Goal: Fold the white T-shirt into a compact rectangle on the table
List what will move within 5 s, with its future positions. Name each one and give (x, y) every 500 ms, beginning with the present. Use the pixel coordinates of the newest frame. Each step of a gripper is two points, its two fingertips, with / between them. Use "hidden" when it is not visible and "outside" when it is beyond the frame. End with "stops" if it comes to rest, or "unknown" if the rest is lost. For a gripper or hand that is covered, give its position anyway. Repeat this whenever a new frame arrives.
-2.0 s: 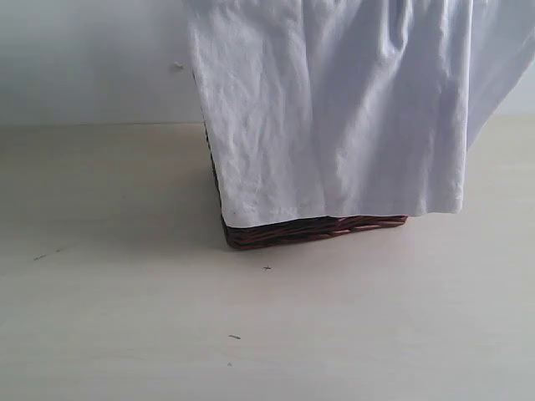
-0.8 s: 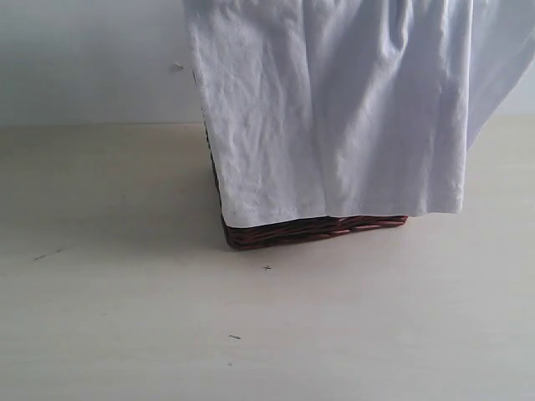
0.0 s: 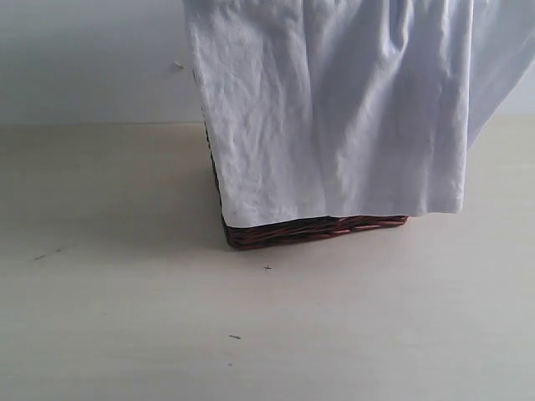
white T-shirt with red lettering: (349, 100) (349, 100) (349, 100) (349, 100) (349, 100) (349, 100) (354, 98) (357, 93) hidden hidden hidden
dark red wicker basket: (336, 113) (336, 113) (336, 113) (336, 113) (336, 113) (336, 113) (337, 112) (338, 112) (344, 115) (349, 118) (349, 118)
robot's right gripper: outside (498, 182)/(524, 188) (503, 206)/(529, 204) (503, 196)/(526, 186) (496, 176)/outside (427, 129)/(486, 101) (448, 108)/(450, 107) outside outside stops

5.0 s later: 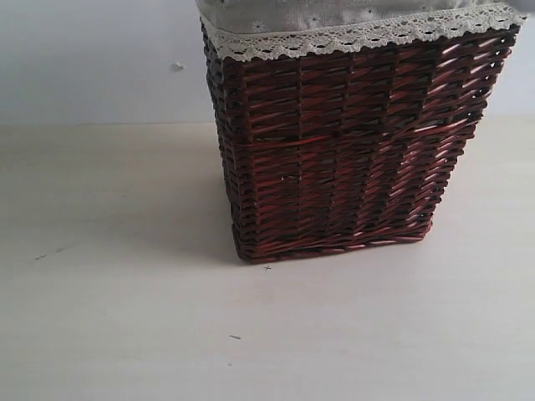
white T-shirt with red lettering: hidden (510, 313) (430, 236) (388, 196) (364, 217) (360, 248) (382, 269) (400, 280) (414, 288) stops
dark red wicker basket: (349, 118) (350, 115) (351, 114) (347, 106) (344, 100) stops
robot's right gripper: outside outside outside (436, 3)/(437, 2) outside outside outside outside (455, 132)/(467, 119) (462, 344)/(462, 344) outside

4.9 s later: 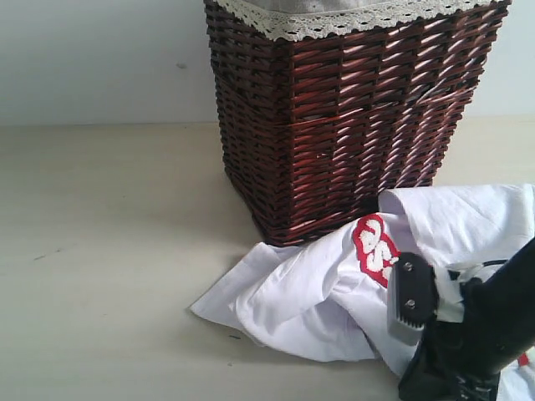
white T-shirt with red lettering: (410, 288) (410, 291) (403, 296) (392, 303) (380, 309) stops
robot's right gripper: (404, 398)/(404, 398) (371, 285)/(371, 285) (441, 350)/(441, 350) (337, 384)/(337, 383) (288, 302)/(289, 286) (447, 376)/(435, 318) (429, 356)/(422, 315) (437, 295)/(437, 293) (526, 215)/(527, 213) (514, 156)/(532, 142) (455, 83)/(499, 61)

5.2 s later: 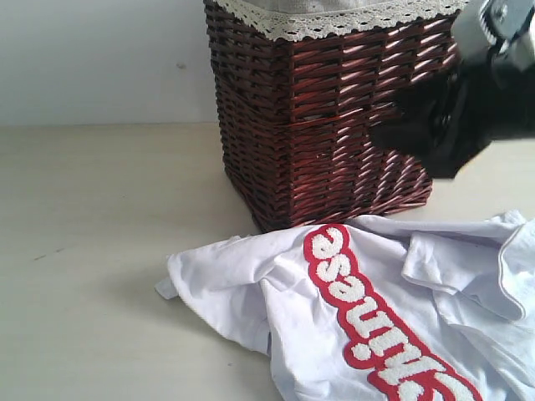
white T-shirt with red lettering: (383, 307) (383, 307) (364, 309) (348, 309) (332, 309) (326, 309) (326, 309) (326, 308) (324, 309) (334, 306) (344, 306)
robot's right gripper: (365, 139)/(390, 108) (385, 290)/(385, 289) (352, 337)/(352, 337) (336, 326)/(336, 326) (279, 239)/(279, 239) (375, 328)/(382, 281) (407, 301)/(411, 284) (389, 249)/(390, 245) (449, 276)/(450, 271) (484, 226)/(488, 219) outside

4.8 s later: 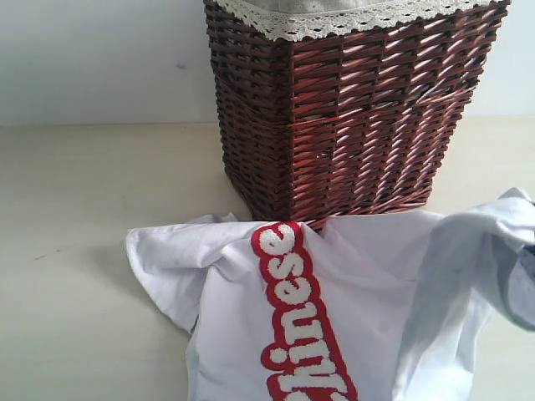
white T-shirt with red lettering: (339, 303) (351, 309) (351, 311) (351, 311) (351, 311) (351, 311) (351, 311) (349, 316) stops
robot's right gripper: (505, 227)/(510, 220) outside outside (467, 110)/(479, 98) (417, 289)/(418, 287) (470, 196)/(496, 152) (450, 265)/(466, 233) (521, 332)/(520, 331) outside outside (510, 291)/(525, 244)

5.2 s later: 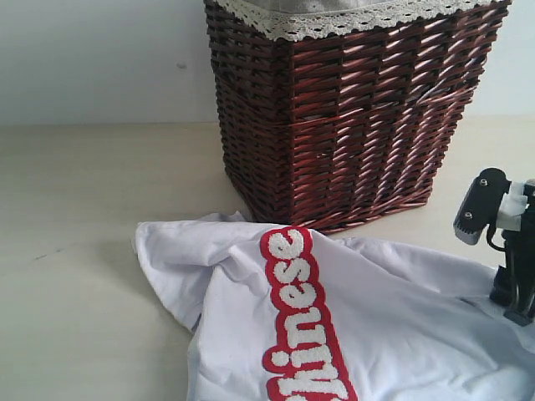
white T-shirt with red lettering: (349, 317) (351, 315) (347, 329) (349, 326) (349, 326) (349, 326) (354, 324) (365, 317) (379, 306) stops
robot's right gripper: (494, 302)/(512, 260) (492, 262)/(492, 261) outside outside outside outside outside outside outside outside outside

